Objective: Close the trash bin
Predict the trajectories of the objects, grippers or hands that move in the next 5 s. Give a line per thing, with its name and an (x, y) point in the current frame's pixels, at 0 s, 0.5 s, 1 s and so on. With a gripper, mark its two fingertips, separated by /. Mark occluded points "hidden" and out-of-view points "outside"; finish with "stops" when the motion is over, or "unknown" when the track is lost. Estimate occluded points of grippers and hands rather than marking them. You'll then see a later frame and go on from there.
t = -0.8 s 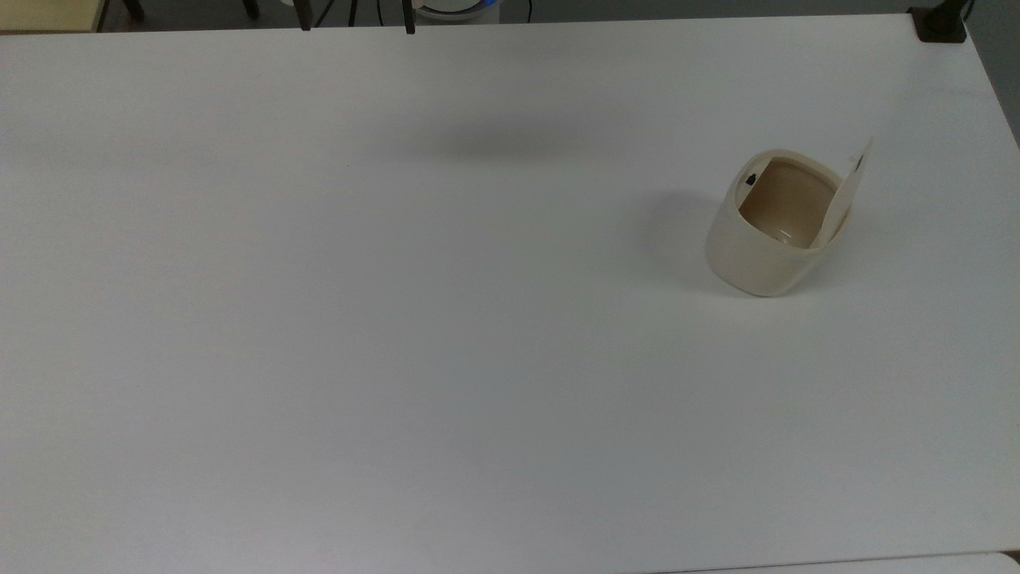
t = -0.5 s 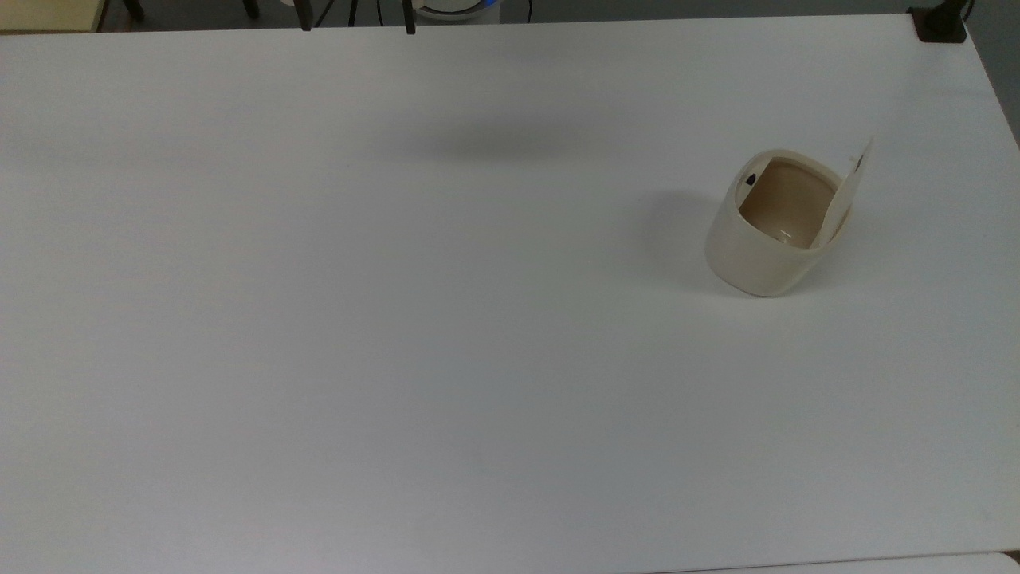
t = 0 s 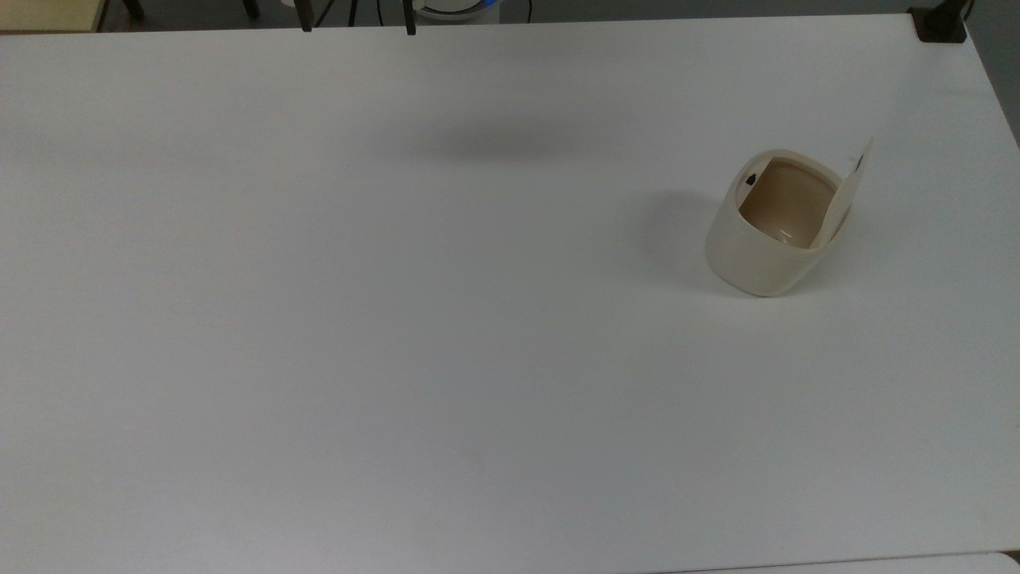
gripper: (312, 23)/(405, 28) (315, 25)/(408, 30) (322, 24)/(414, 27) (449, 21)/(541, 19) (619, 66)/(710, 66) (740, 137)/(824, 141) (865, 155)/(869, 155) (888, 169)/(889, 169) (884, 172)/(885, 173) (878, 178)/(879, 178) (862, 187)/(863, 187)

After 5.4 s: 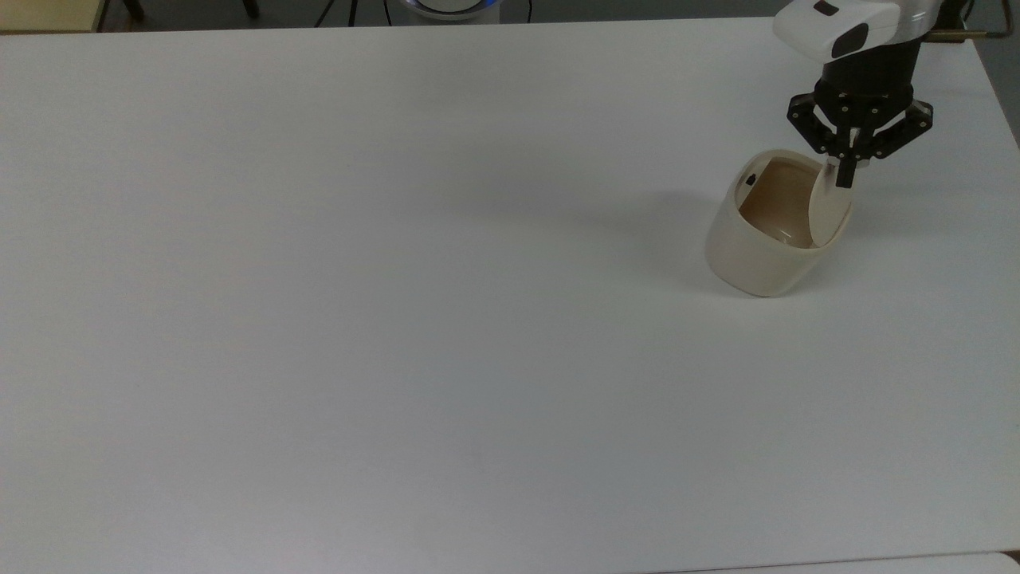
beige trash bin lid: (830, 195) (812, 195) (797, 197) stops
gripper: (843, 184)/(844, 184) (803, 174)/(804, 174) (772, 183)/(772, 183) (760, 186)/(760, 186) (759, 186)/(760, 186) (735, 121)/(736, 121) (616, 50)/(617, 50) outside (394, 14)/(396, 14) (303, 19)/(359, 27) (279, 4)/(370, 12)

